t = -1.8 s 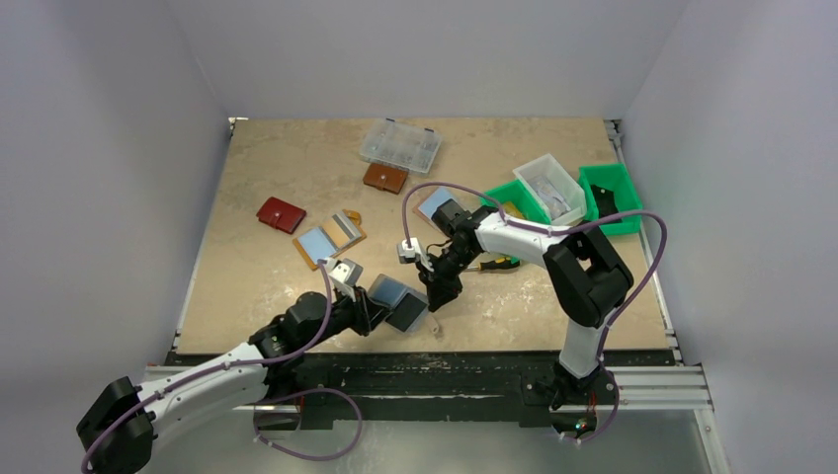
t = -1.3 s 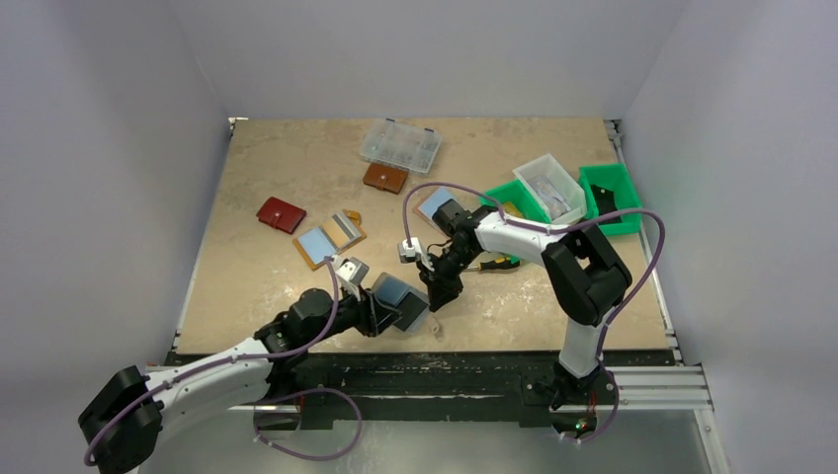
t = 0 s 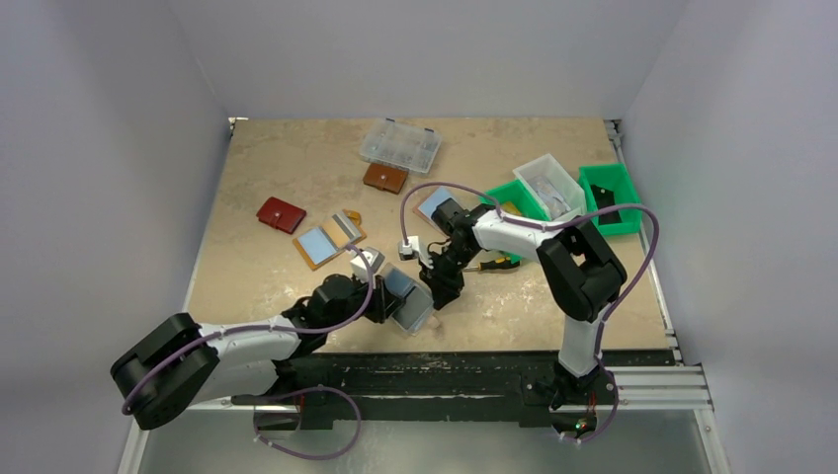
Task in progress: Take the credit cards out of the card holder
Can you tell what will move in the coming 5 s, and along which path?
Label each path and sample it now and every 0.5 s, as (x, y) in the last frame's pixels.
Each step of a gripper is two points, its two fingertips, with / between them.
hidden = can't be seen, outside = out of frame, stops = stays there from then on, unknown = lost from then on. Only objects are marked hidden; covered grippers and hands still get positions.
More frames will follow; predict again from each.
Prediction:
robot's left gripper: (401, 299)/(403, 300) (392, 304)/(395, 305) (393, 299)/(398, 300) (395, 304)/(401, 305) (395, 304)/(402, 305) (397, 304)/(403, 304) (396, 302)/(396, 302) (392, 303)/(392, 303) stops
robot's right gripper: (435, 309)/(435, 302) (439, 290)/(438, 277) (417, 308)/(416, 306) (416, 309)/(415, 306) (416, 311)/(414, 305) (415, 307)/(413, 302) (414, 308)/(412, 301) (422, 317)/(412, 281) (425, 322)/(418, 292) (418, 313)/(416, 305) (418, 308)/(417, 307)

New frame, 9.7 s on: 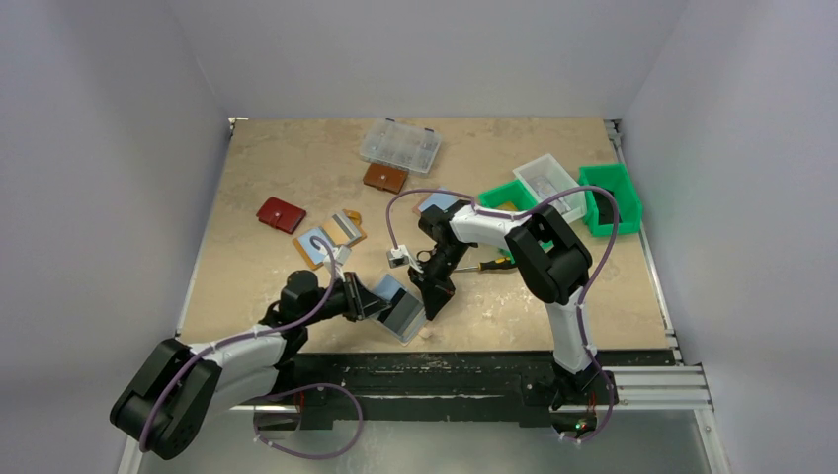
black credit card: (393, 305) (389, 301) (384, 291) (383, 283) (391, 287) (402, 291) (414, 295) (416, 294) (422, 285) (435, 260) (440, 254)
robot's left gripper: (389, 304)/(390, 304) (384, 299)/(384, 299) (375, 284)/(375, 284) (375, 280)/(375, 280) (383, 282)/(383, 282) (397, 288)/(397, 288) (409, 291)/(409, 291) (411, 286)/(411, 286) (392, 271)/(404, 277) (390, 273)/(401, 269) (402, 278)/(406, 259)
robot's right gripper: (428, 318)/(428, 317) (428, 318)/(428, 317) (429, 319)/(429, 318) (432, 320)/(430, 311) (444, 283)/(442, 268) (448, 277)/(442, 249) (436, 297)/(432, 281) (426, 300)/(426, 300) (433, 292)/(433, 292) (448, 261)/(448, 261) (453, 258)/(453, 258)

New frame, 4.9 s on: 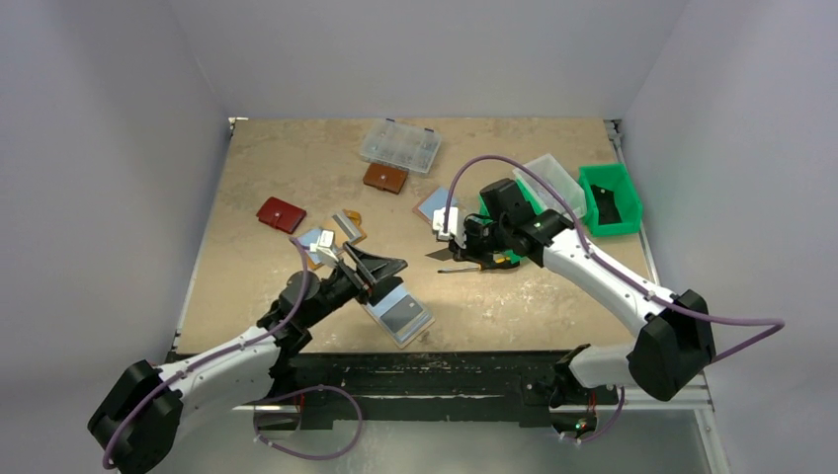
black credit card: (440, 254) (439, 255) (433, 259) (429, 262) (426, 264) (422, 267) (420, 277) (427, 289) (430, 293) (464, 258) (552, 217)
robot's left gripper: (401, 279)/(404, 262) (412, 282)/(418, 258) (421, 271)/(423, 246) (431, 261)/(432, 255) (428, 263)/(428, 263) (414, 269)/(414, 269) (412, 278)/(412, 278) (423, 291)/(423, 291) (425, 293)/(425, 294) (397, 270)/(415, 282) (370, 273)/(394, 283)
robot's right gripper: (453, 258)/(453, 258) (451, 259)/(451, 259) (447, 262)/(447, 262) (445, 265)/(445, 264) (446, 278)/(446, 253) (457, 296)/(453, 258) (448, 305)/(441, 272) (443, 306)/(435, 282) (439, 294)/(439, 294) (460, 270)/(460, 270) (576, 209)/(576, 209)

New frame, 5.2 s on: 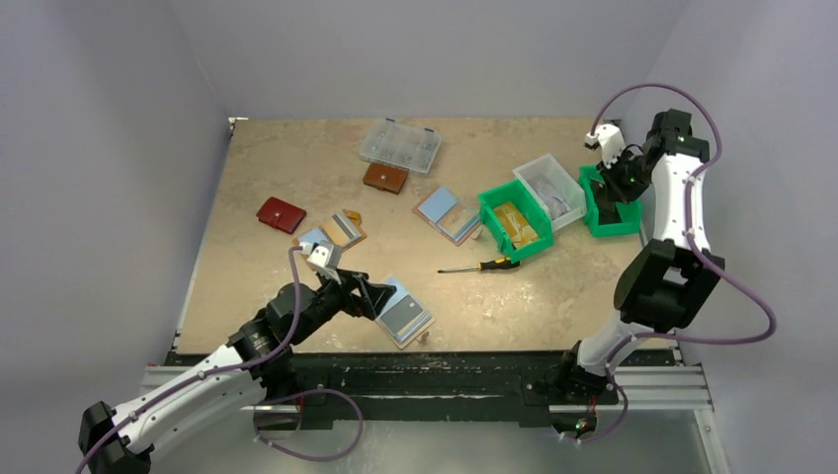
robot's left gripper: (369, 276)/(394, 286) (367, 277)/(393, 287) (367, 277)/(393, 287) (370, 277)/(396, 286) (374, 288)/(401, 292) (390, 303)/(416, 310) (402, 305)/(425, 317) (406, 302)/(426, 313) (406, 300)/(421, 308) (407, 300)/(423, 309) (408, 298)/(416, 302)
robot's right gripper: (608, 197)/(608, 197) (616, 198)/(616, 197) (608, 201)/(612, 198) (616, 180)/(626, 174) (540, 205)/(553, 187) (491, 266)/(492, 234) (488, 270)/(489, 239) stops

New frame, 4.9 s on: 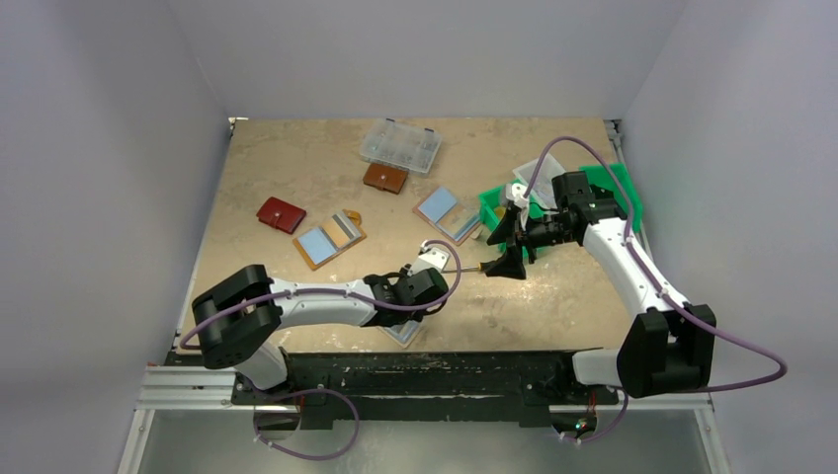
robot's left gripper: (409, 298)/(418, 303) (403, 298)/(406, 299) (402, 297)/(403, 298) (403, 296)/(403, 296) (391, 289)/(408, 291) (378, 294)/(406, 292) (382, 314)/(408, 319) (384, 303)/(415, 311) (382, 306)/(413, 314) (387, 307)/(415, 315) (390, 308)/(416, 315)

